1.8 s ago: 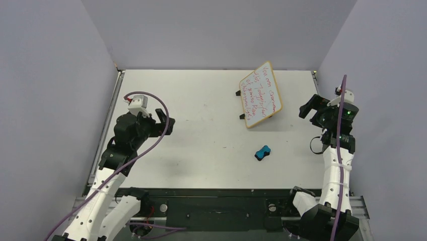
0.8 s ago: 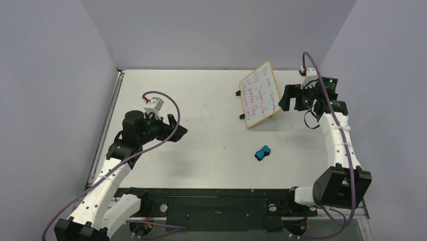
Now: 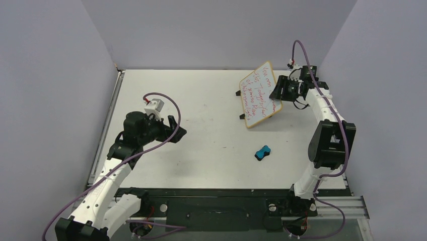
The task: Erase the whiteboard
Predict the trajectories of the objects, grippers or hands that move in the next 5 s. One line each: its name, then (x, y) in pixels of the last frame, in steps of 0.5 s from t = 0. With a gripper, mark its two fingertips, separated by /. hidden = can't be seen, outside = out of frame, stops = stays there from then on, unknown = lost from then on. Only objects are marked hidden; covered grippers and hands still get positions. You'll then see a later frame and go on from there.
yellow-framed whiteboard: (261, 95) (258, 93) (257, 91) (252, 106) (246, 116) (247, 114) (248, 114) (246, 114) (245, 116) (241, 119) (238, 121)
robot's left gripper: (170, 128)/(186, 131) (170, 128)/(186, 131) (172, 128)/(188, 132) (191, 133)/(203, 140) (222, 149)/(235, 158) (243, 148)/(256, 157) (255, 147)/(266, 156) (261, 146)/(268, 154) (259, 155)/(261, 157) (209, 155)/(212, 156) (200, 154)/(207, 158)
robot's right gripper: (270, 97)/(278, 98) (268, 95)/(269, 95) (268, 88)/(268, 88) (261, 110)/(262, 109) (257, 114)/(258, 113) (255, 111)/(256, 110) (259, 110)/(259, 110) (257, 112)/(258, 111) (258, 112)/(259, 111) (253, 117)/(253, 117) (251, 119)/(251, 118)

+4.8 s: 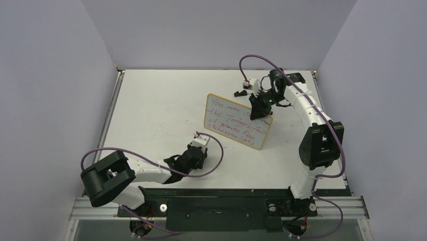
yellow-framed whiteboard: (238, 121) (238, 122) (238, 123) (238, 128) (237, 136) (234, 136) (232, 135) (231, 134) stops
blue eraser: hidden hidden hidden hidden (189, 131) (192, 121) (200, 120) (202, 122) (201, 118) stops
robot's left gripper: (200, 154)/(204, 156) (198, 155)/(206, 159) (200, 156)/(203, 157) (198, 143)/(201, 144) (188, 128)/(191, 129) (193, 121)/(195, 122) (199, 113)/(202, 114) (200, 119)/(204, 120) (201, 115)/(204, 116) (203, 110)/(206, 111) (203, 118)/(206, 119)
robot's right gripper: (251, 119)/(251, 118) (251, 119)/(251, 118) (251, 120)/(251, 119) (252, 126)/(253, 125) (249, 132)/(250, 131) (247, 133)/(248, 132) (246, 132)/(247, 131) (242, 130)/(243, 129) stops

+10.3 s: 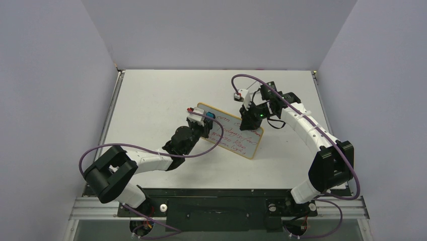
blue eraser: (209, 118) (209, 122) (209, 122) (211, 119) (212, 117) (213, 117) (213, 117) (214, 121) (217, 119) (216, 124) (217, 125)
robot's left gripper: (209, 117)/(212, 118) (208, 120)/(211, 122) (208, 120)/(211, 121) (211, 115)/(214, 116) (208, 124)/(212, 125) (210, 121)/(214, 122) (213, 116)/(216, 117) (214, 120)/(217, 122) (216, 118)/(219, 119) (215, 121)/(218, 123) (215, 124)/(218, 125)

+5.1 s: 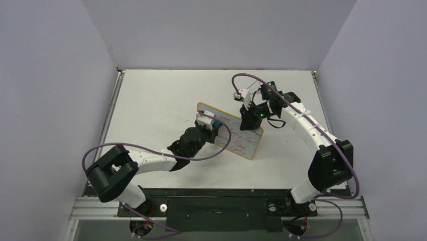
blue eraser: (217, 125) (222, 120) (222, 122) (223, 122) (225, 121) (221, 121) (223, 123) (225, 124) (225, 122) (228, 122) (228, 123)
robot's left gripper: (215, 123)/(219, 125) (221, 118)/(224, 120) (220, 123)/(223, 124) (222, 122)/(225, 123) (224, 121)/(227, 123) (219, 121)/(222, 123) (223, 123)/(226, 125) (225, 124)/(228, 126) (222, 121)/(225, 123) (229, 122)/(232, 124) (223, 121)/(226, 122)

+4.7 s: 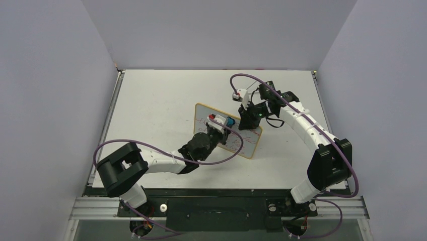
blue eraser: (230, 123) (227, 123) (225, 123) (223, 122) (223, 120) (230, 124) (229, 124) (221, 122) (213, 121) stops
robot's left gripper: (227, 121)/(231, 123) (218, 121)/(222, 123) (219, 122)/(222, 124) (222, 123)/(225, 124) (219, 119)/(222, 120) (230, 123)/(233, 125) (231, 125)/(234, 127) (209, 119)/(212, 120) (202, 115)/(205, 116) (225, 124)/(228, 126) (211, 118)/(214, 119)

